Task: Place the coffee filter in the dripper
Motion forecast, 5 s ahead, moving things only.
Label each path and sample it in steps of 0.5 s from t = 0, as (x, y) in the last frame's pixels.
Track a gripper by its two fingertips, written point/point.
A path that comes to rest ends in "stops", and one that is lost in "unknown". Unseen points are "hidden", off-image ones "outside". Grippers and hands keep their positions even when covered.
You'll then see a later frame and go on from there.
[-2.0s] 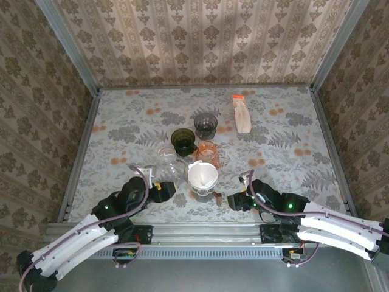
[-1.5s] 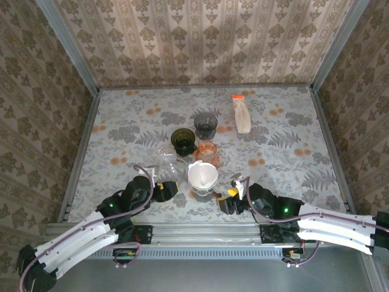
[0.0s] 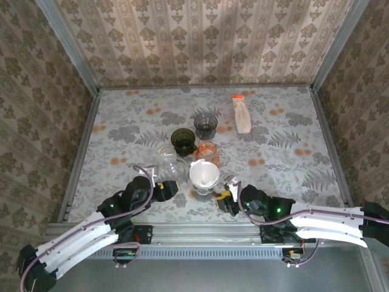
white dripper: (204, 174) (213, 168) (221, 163) (230, 157) (242, 150) (246, 143) (242, 136) (237, 127) (230, 120) stops
glass carafe with wooden handle: (205, 184) (213, 180) (221, 175) (229, 171) (240, 166) (243, 160) (239, 154) (234, 145) (228, 138) stops
robot's right gripper: (216, 199)/(220, 195) (218, 197)/(221, 194) (227, 191)/(230, 189) (236, 185)/(239, 184) (244, 180)/(248, 179) (245, 172)/(248, 172) (243, 166)/(246, 165) (234, 153)/(238, 153) (229, 149)/(234, 148) (232, 156)/(244, 156) (220, 170)/(234, 167)

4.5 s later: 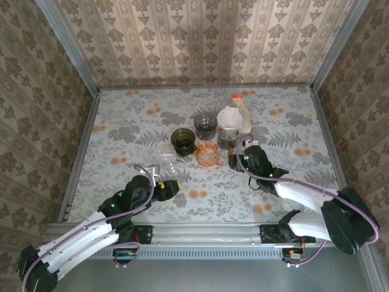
orange glass pitcher: (208, 154) (208, 154) (208, 154) (208, 153) (208, 163) (207, 184) (208, 188) (208, 192) stops
robot's left gripper: (168, 185)/(178, 183) (168, 183)/(179, 182) (168, 183)/(179, 181) (168, 182)/(179, 181) (168, 180)/(179, 179) (167, 177)/(178, 177) (166, 178)/(177, 178) (165, 178)/(177, 177) (165, 177)/(175, 176) (162, 178)/(173, 177) (161, 178)/(172, 176)
robot's right gripper: (232, 156)/(244, 156) (221, 170)/(234, 167) (214, 165)/(227, 160) (214, 162)/(221, 159) (216, 172)/(219, 170) (219, 198)/(222, 195) (218, 204)/(221, 202) (215, 204)/(227, 195) (203, 170)/(217, 164) (195, 156)/(207, 151) (188, 150)/(198, 145)

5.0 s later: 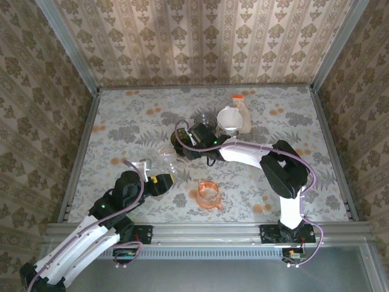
olive green dripper: (183, 142) (182, 139) (179, 130) (201, 158) (209, 182) stops
robot's right gripper: (188, 150)/(198, 145) (190, 148)/(193, 146) (188, 141)/(190, 140) (212, 171)/(214, 169) (220, 194)/(223, 192) (219, 195)/(221, 193) (215, 199)/(225, 191) (218, 188)/(234, 177) (249, 135)/(261, 136) (250, 114)/(257, 115) (246, 102)/(252, 103)

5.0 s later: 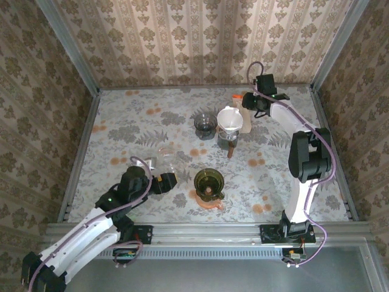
pack of paper coffee filters: (242, 114) (242, 114) (242, 114) (244, 116) (250, 119) (256, 122) stops
robot's right gripper: (246, 102)/(253, 103) (243, 100)/(249, 101) (243, 102)/(246, 102) (246, 102)/(247, 102) (254, 105)/(254, 105) (264, 110)/(265, 110) (262, 110)/(270, 110) (259, 111)/(265, 112) (254, 117)/(259, 119) (255, 120)/(260, 121) (257, 120)/(257, 120)

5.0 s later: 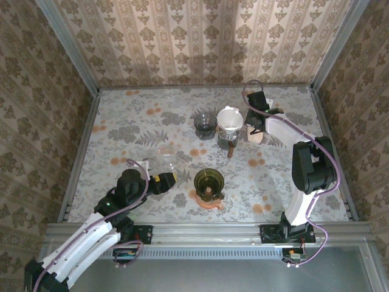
robot's right gripper: (257, 120)/(257, 120) (257, 114)/(258, 114) (255, 112)/(259, 113) (256, 115)/(259, 116) (255, 117)/(259, 117) (254, 115)/(259, 117) (256, 117)/(257, 117) (258, 114)/(258, 114) stops

